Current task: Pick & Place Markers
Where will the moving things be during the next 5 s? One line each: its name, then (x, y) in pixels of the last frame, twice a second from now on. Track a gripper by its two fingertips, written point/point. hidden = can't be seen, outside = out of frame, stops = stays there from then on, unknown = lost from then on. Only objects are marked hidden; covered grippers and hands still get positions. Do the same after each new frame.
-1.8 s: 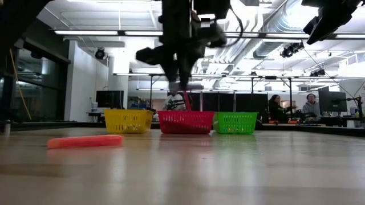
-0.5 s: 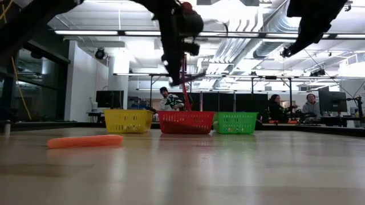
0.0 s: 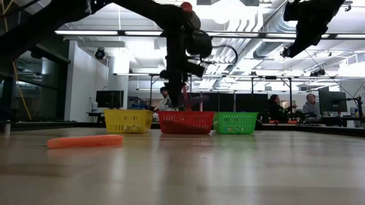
robot's left gripper: (176, 104)/(175, 105) (175, 112)/(174, 113) (179, 112)/(178, 112) (175, 112)/(175, 112) (175, 112)/(174, 112) (170, 108)/(170, 108) (172, 95)/(175, 94) (164, 85)/(168, 85) (129, 77)/(136, 75) (86, 68)/(98, 64) (73, 113)/(96, 111)
robot's right gripper: (290, 57)/(290, 57) (290, 57)/(290, 57) (290, 57)/(290, 57) (290, 57)/(290, 57) (290, 57)/(290, 57) (289, 57)/(289, 57) (287, 55)/(287, 55) (289, 55)/(289, 55) (291, 50)/(291, 50) (295, 45)/(295, 45) (302, 39)/(302, 39)

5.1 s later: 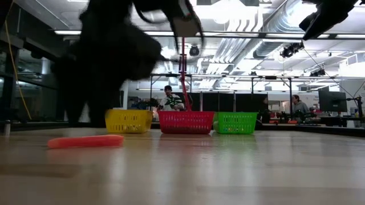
orange marker: (86, 141) (86, 141) (86, 141) (89, 143) (91, 143) (107, 138) (151, 123) (223, 56) (258, 12) (263, 3) (265, 1)
robot's left gripper: (72, 122)/(93, 123) (90, 149)/(103, 154) (85, 162)/(95, 168) (88, 164)/(94, 167) (90, 166)/(92, 167) (96, 160)/(97, 161) (141, 134)/(144, 134) (234, 57)/(237, 55) (256, 15)/(258, 13) outside outside
robot's right gripper: (304, 38)/(304, 38) (313, 40)/(313, 40) (313, 39)/(313, 39) (315, 40)/(315, 40) (316, 40)/(316, 40) (316, 40)/(316, 40) (315, 40)/(315, 40) (309, 32)/(309, 32) outside/(287, 3) outside/(266, 10) outside/(257, 7)

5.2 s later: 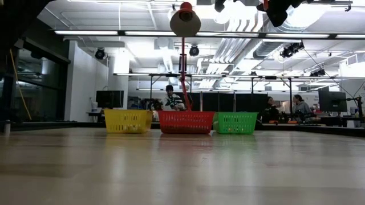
orange marker: (266, 1) (266, 1) (266, 2) (267, 4) (266, 9) (256, 24) (237, 54) (229, 93) (232, 113) (233, 129) (233, 129)
robot's left gripper: outside outside outside outside (197, 2)/outside (191, 27)/(202, 16) (151, 42)/(159, 28) (130, 47)/(137, 33) (129, 49)/(136, 36) (129, 50)/(136, 37) (120, 60)/(126, 46)
robot's right gripper: outside/(257, 7) (259, 1)/(257, 3) (259, 1)/(258, 3) (261, 8)/(260, 10) (261, 16)/(260, 18) (253, 28)/(253, 30) (231, 60)/(232, 61) (223, 97)/(225, 99) (229, 110)/(232, 112) (233, 113)/(235, 114) (233, 83)/(235, 85)

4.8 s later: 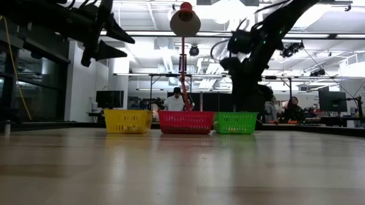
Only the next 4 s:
robot's left gripper: (128, 54)/(135, 41) (110, 58)/(114, 43) (111, 56)/(110, 39) (107, 59)/(107, 48) (103, 63)/(103, 55) (102, 65)/(103, 60) (101, 67)/(100, 62) stops
robot's right gripper: (231, 105)/(234, 107) (242, 36)/(243, 38) (272, 2)/(271, 7) outside (288, 3)/(286, 7) (282, 43)/(280, 45) (284, 54)/(282, 56) (290, 52)/(287, 55) (290, 52)/(287, 55)

